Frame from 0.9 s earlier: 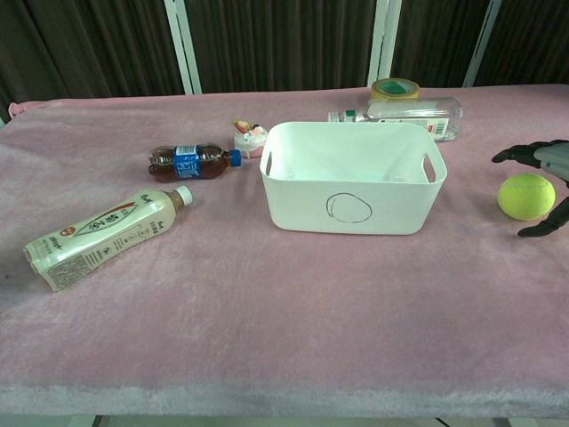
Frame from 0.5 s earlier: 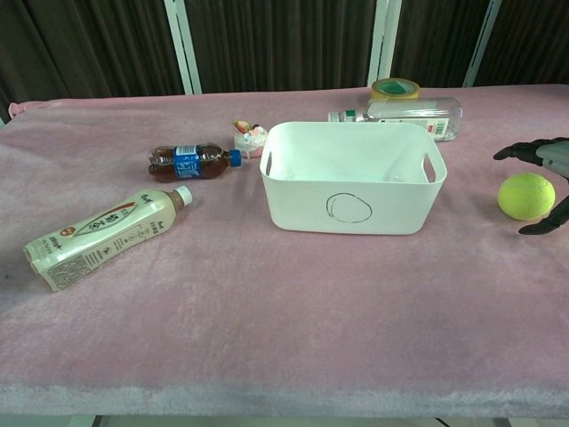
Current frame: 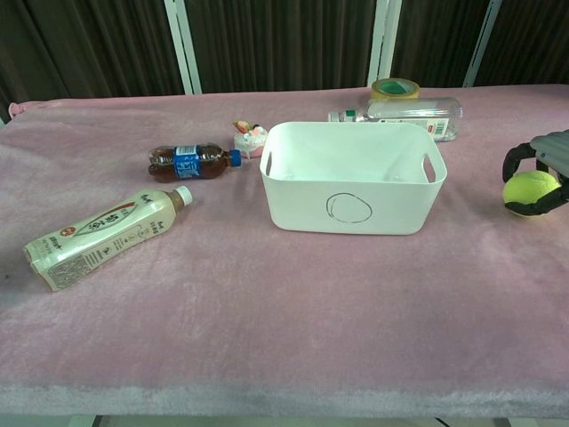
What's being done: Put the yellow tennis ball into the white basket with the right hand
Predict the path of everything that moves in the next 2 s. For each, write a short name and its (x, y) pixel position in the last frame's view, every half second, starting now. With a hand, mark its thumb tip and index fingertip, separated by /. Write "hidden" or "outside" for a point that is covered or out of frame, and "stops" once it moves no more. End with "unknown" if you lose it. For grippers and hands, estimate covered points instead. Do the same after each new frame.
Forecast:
yellow tennis ball: (532, 194) (505, 151) (428, 159) (379, 167) (374, 172)
right robot hand: (507, 206)/(507, 180) (477, 164)/(480, 133) (424, 165)/(420, 89) (392, 165)/(383, 62) outside

